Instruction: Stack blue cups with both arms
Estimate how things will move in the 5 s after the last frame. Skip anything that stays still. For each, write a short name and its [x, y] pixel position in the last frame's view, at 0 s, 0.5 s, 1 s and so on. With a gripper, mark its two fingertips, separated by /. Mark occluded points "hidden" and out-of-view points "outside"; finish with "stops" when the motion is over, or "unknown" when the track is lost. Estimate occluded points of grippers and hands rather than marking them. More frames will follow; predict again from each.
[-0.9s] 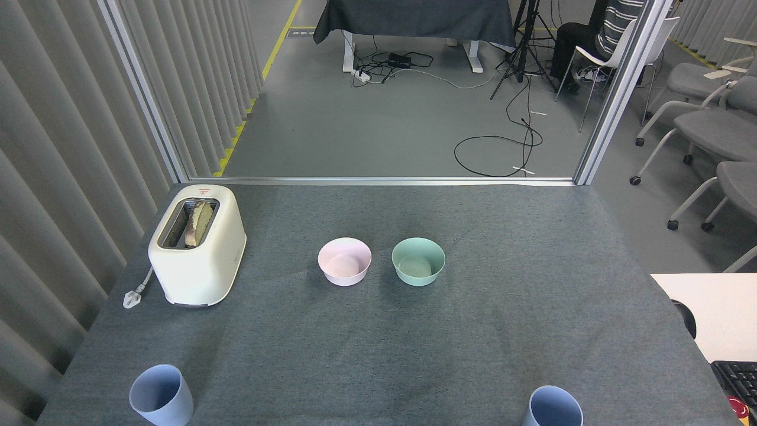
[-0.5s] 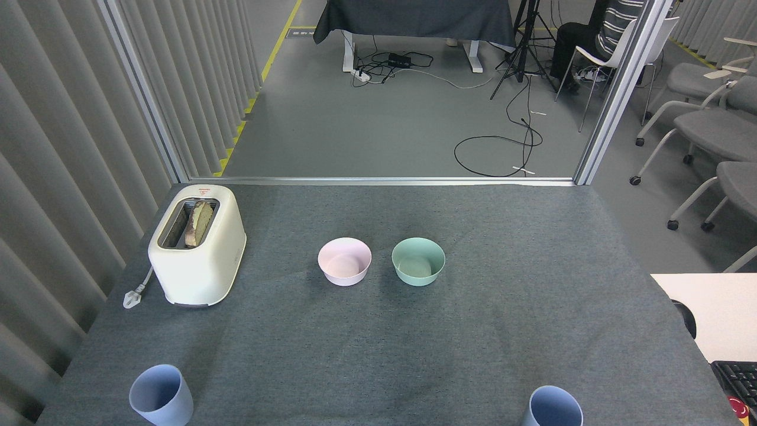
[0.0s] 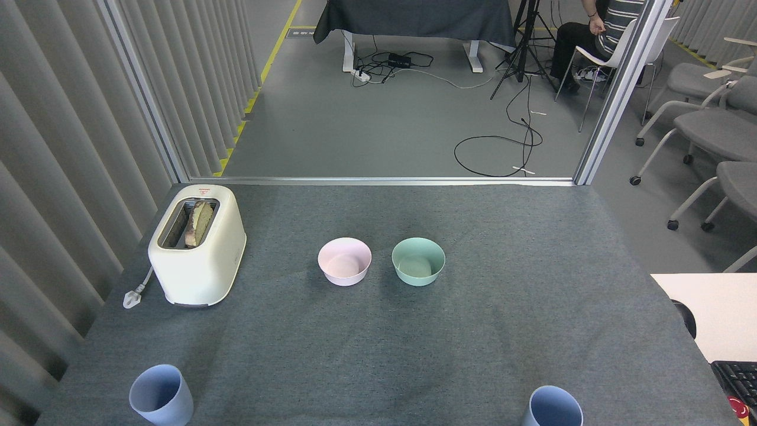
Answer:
blue cup: [162, 396] [162, 396] [163, 395] [172, 383] [269, 383] [346, 376] [353, 373] stops
robot's left gripper: outside outside/[198, 414] [145, 412]/[199, 398] [158, 396]/[188, 388] [282, 382]/[311, 386] [349, 370]/[377, 380] [338, 370]/[383, 387] [339, 389]/[386, 406] outside outside outside
robot's right gripper: outside outside outside outside outside outside outside outside outside outside [566, 421]/[517, 422]

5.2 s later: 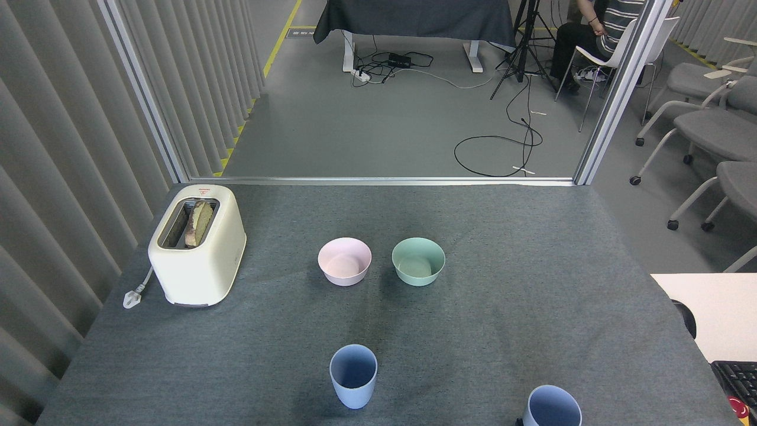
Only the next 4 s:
blue cup: [551, 412] [487, 319] [349, 314] [344, 336] [344, 341] [347, 345] [352, 354] stops
robot's right gripper: [559, 414]/[521, 414] [496, 316]/[463, 321] [360, 305]/[326, 321] [357, 329]/[323, 345] [356, 332]/[322, 349] [364, 340]/[325, 359] [372, 339]/[322, 363] [424, 294]/[368, 307] [513, 396]/[459, 404]

